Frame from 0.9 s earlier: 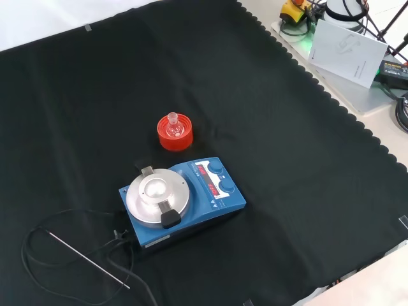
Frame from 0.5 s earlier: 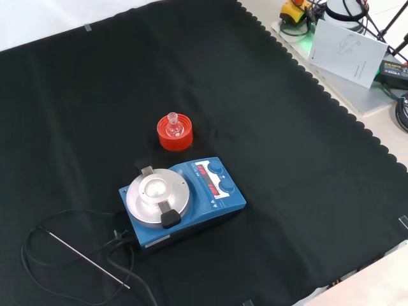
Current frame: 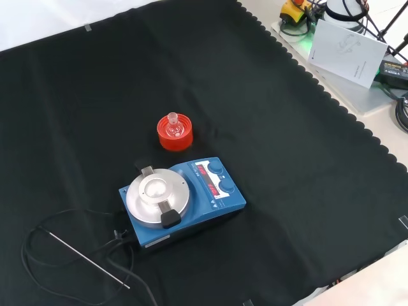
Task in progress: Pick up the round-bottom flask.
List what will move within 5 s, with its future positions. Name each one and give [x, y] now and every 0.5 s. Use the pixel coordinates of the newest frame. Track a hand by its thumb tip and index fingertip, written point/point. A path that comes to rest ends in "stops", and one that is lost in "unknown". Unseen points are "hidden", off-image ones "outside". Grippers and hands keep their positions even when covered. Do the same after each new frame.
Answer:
white and black robot hand: outside outside outside outside [170, 12]/[134, 11] [162, 24]/[125, 24] [161, 39]/[123, 39] [162, 56]/[124, 57] [164, 71]/[126, 72] [169, 77]/[133, 80] [173, 84]/[140, 88]

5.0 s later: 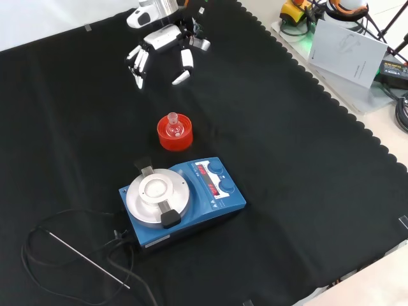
white and black robot hand: [173, 84]/[140, 88] [175, 91]/[142, 95] [176, 99]/[144, 103] [178, 105]/[147, 110] [179, 109]/[149, 115] [181, 113]/[152, 119] [182, 116]/[155, 123] [182, 118]/[156, 125] [182, 119]/[159, 125] [182, 120]/[167, 124] [181, 121]/[167, 124]

